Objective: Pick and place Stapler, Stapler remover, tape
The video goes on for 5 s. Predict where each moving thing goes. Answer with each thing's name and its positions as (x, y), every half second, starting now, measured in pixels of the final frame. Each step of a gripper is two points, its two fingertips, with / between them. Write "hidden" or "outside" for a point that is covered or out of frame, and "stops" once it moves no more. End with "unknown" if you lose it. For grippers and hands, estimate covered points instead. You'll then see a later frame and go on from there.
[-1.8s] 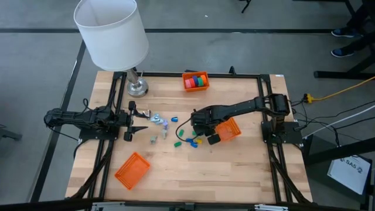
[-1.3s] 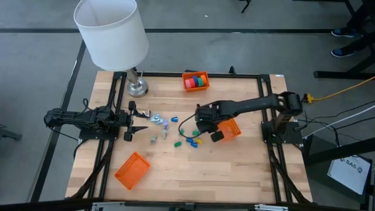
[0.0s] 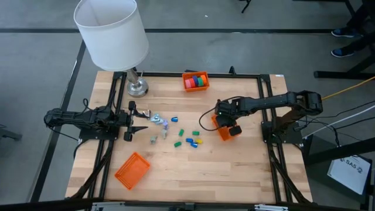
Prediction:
robot's right gripper: (224, 123)/(223, 120) (225, 121)/(224, 116) (224, 120)/(222, 114) (218, 119)/(216, 113) (212, 118)/(210, 112) (207, 120)/(205, 114) (202, 122)/(200, 116) (194, 126)/(192, 119) (190, 133)/(189, 127) (193, 136)/(193, 130) (194, 134)/(195, 128)

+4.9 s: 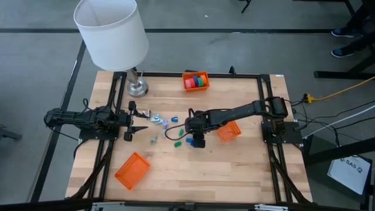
robot's right gripper: (194, 134)/(194, 129) (195, 135)/(196, 129) (196, 134)/(196, 132) (194, 134)/(194, 131) (201, 127)/(201, 124) (221, 127)/(220, 124) (224, 127)/(223, 124) (223, 126)/(222, 123) (225, 127)/(223, 120) (224, 127)/(222, 120) (218, 133)/(216, 126)

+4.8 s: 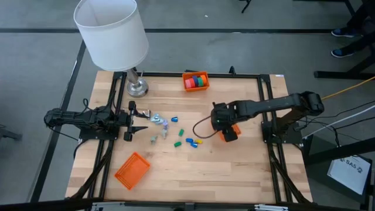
robot's right gripper: (220, 129)/(218, 122) (211, 138)/(209, 132) (198, 146)/(197, 139) (195, 147)/(194, 141) (195, 146)/(194, 140) (194, 147)/(193, 141) (193, 148)/(192, 142) (191, 154)/(186, 149) (191, 150)/(185, 147) (192, 148)/(188, 145) (193, 148)/(192, 147)

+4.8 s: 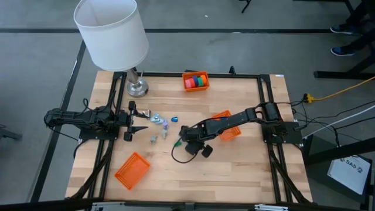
blue hinged stapler: hidden (150, 172) (150, 180) stops
robot's right gripper: (193, 148)/(191, 147) (198, 147)/(198, 147) (198, 144)/(197, 140) (203, 144)/(202, 137) (200, 143)/(200, 139) (206, 140)/(205, 137) (219, 131)/(219, 128) (222, 129)/(221, 126) (224, 131)/(223, 127) (221, 129)/(220, 124) (209, 128)/(208, 123)

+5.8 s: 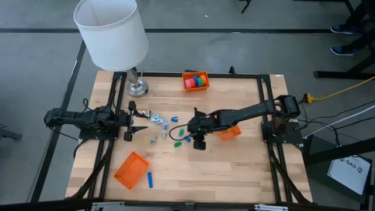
robot's right gripper: (190, 136)/(191, 131) (188, 142)/(189, 137) (187, 141)/(188, 136) (187, 140)/(188, 136) (189, 137)/(189, 135) (197, 129)/(197, 127) (214, 122)/(215, 120) (221, 121)/(222, 119) (219, 122)/(218, 119) (219, 123)/(219, 117) (204, 123)/(205, 116)

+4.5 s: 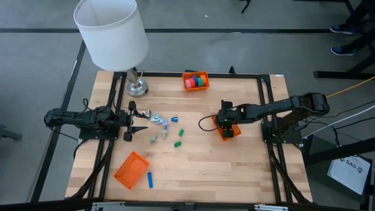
robot's right gripper: (219, 123)/(219, 117) (204, 123)/(205, 116) (181, 126)/(181, 119) (173, 121)/(174, 115) (174, 123)/(174, 117) (173, 122)/(173, 120) (182, 115)/(182, 115) (190, 119)/(190, 117) (189, 128)/(184, 120) (185, 132)/(178, 125) (184, 135)/(178, 130)

